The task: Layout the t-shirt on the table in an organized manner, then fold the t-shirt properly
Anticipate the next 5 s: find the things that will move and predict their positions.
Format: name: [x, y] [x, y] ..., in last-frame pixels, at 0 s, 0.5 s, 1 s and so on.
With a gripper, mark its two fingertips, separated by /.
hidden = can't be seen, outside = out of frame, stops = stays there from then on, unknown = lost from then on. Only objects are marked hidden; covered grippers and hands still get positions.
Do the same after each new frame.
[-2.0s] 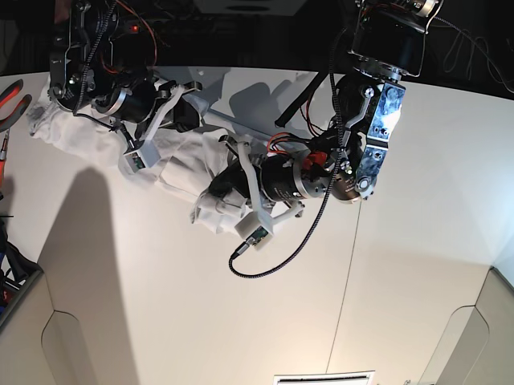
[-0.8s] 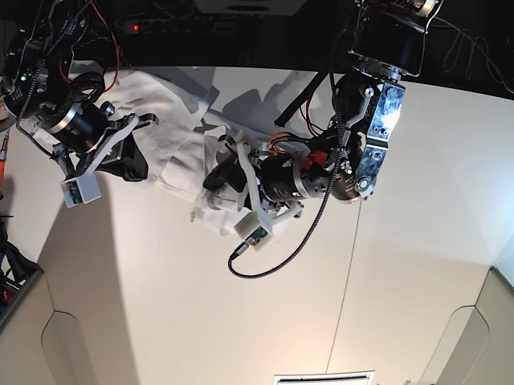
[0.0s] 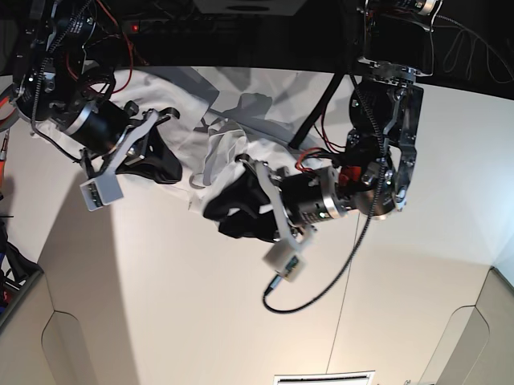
white t-shirt: [166, 149] [169, 150] [169, 150] [169, 150] [169, 150] [169, 150] [169, 150] [171, 154] [178, 162] stops
robot's left gripper: [223, 219]/[205, 201] [309, 234]/[308, 234] [299, 204]/[298, 204] [271, 202]/[271, 202] [264, 193]/[264, 193] [270, 183]/[269, 183] [271, 183]/[270, 183] [281, 189]/[280, 189] [293, 197]/[293, 197] stops
robot's right gripper: [171, 178]/[171, 178] [238, 189]/[238, 189] [244, 170]/[244, 170] [236, 173]/[236, 173] [236, 173]/[236, 173] [199, 175]/[199, 175] [131, 199]/[131, 199] [46, 210]/[37, 209] [38, 148]/[20, 143] [38, 126]/[22, 119] [34, 117]/[27, 106]

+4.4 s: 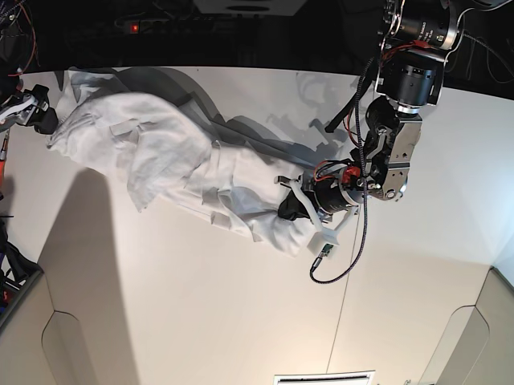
white t-shirt: [179, 162] [180, 163] [180, 163] [181, 164] [182, 164] [182, 165] [182, 167] [174, 176] [186, 185] [196, 190] [210, 192]
robot's left gripper: [293, 197]/[293, 197] [294, 198]/[293, 198] [295, 199]/[294, 199] [295, 199]/[294, 199] [295, 200]/[294, 199] [296, 200]/[295, 200] [292, 199]/[291, 199] [255, 192]/[254, 192] [228, 186]/[227, 186] [226, 220]/[225, 220] [309, 187]/[308, 186]
robot's right gripper: [47, 128]/[30, 122] [25, 125]/[15, 115] [48, 114]/[44, 101] [59, 111]/[56, 98] [83, 121]/[75, 107] [86, 117]/[83, 111] [86, 125]/[85, 124] [84, 176]/[83, 176] [186, 182]/[184, 182] [191, 215]/[189, 215] [211, 212]/[209, 212]

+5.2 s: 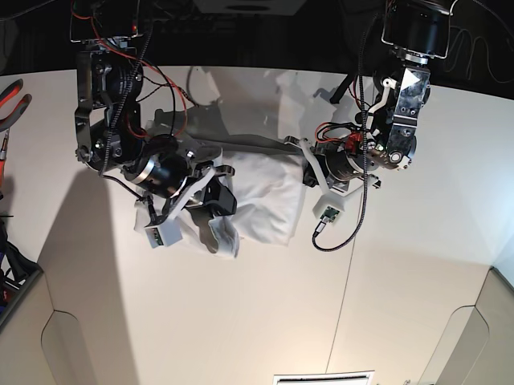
white t-shirt: [218, 192] [224, 197] [229, 201] [232, 201] [237, 200] [232, 198] [229, 198] [226, 199] [226, 202] [229, 205] [238, 192]
robot's left gripper: [305, 178]/[305, 177] [300, 178]/[299, 178] [300, 178]/[299, 178] [300, 178]/[299, 178] [300, 178]/[299, 178] [301, 180]/[300, 180] [308, 223]/[298, 218] [254, 211]/[254, 211] [254, 176]/[253, 176] [274, 198]/[273, 198] [278, 222]/[277, 221]
robot's right gripper: [227, 211]/[225, 212] [255, 210]/[252, 211] [264, 216]/[262, 217] [303, 200]/[287, 205] [309, 219]/[292, 226] [315, 237]/[298, 245] [266, 265]/[248, 270] [179, 265]/[179, 265] [191, 220]/[191, 220] [192, 211]/[192, 211] [213, 173]/[213, 173]

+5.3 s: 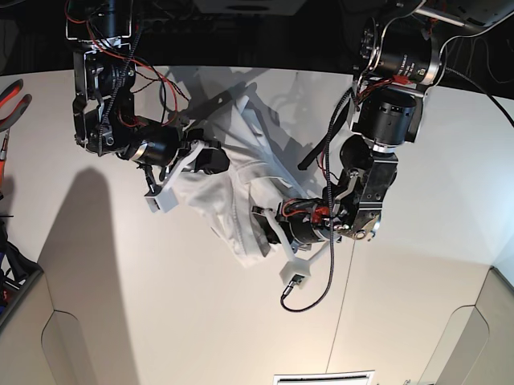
white t-shirt: [241, 181] [242, 182] [243, 184] [228, 186] [146, 194] [87, 196] [75, 192] stops
robot's left gripper: [275, 233]/[274, 233] [280, 263]/[279, 262] [348, 278]/[337, 275] [373, 268]/[362, 264] [363, 269]/[352, 266] [354, 269]/[343, 266] [353, 277]/[342, 273] [348, 303]/[346, 303] [384, 274]/[382, 273] [469, 123]/[468, 123] [489, 23]/[488, 23]
robot's right gripper: [222, 163]/[222, 163] [218, 207]/[218, 207] [270, 222]/[270, 222] [241, 205]/[241, 205] [130, 210]/[130, 210] [64, 203]/[64, 203] [75, 218]/[75, 218] [67, 261]/[67, 261] [73, 218]/[73, 218] [81, 108]/[81, 108] [115, 28]/[115, 28]

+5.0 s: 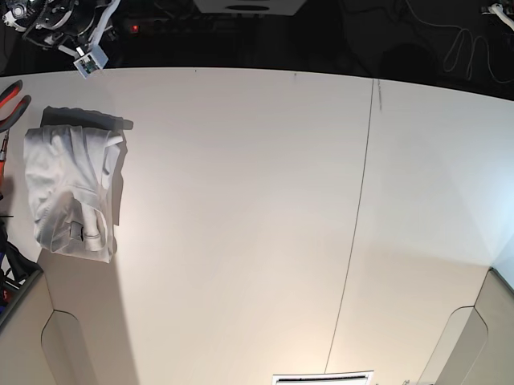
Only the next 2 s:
robot's left gripper: [489, 23]/[488, 23] outside [315, 3]/[315, 3] [304, 18]/[303, 17] [339, 33]/[338, 33]
robot's right gripper: [115, 28]/[115, 28] outside outside [153, 15]/[153, 15] [183, 25]/[183, 25]

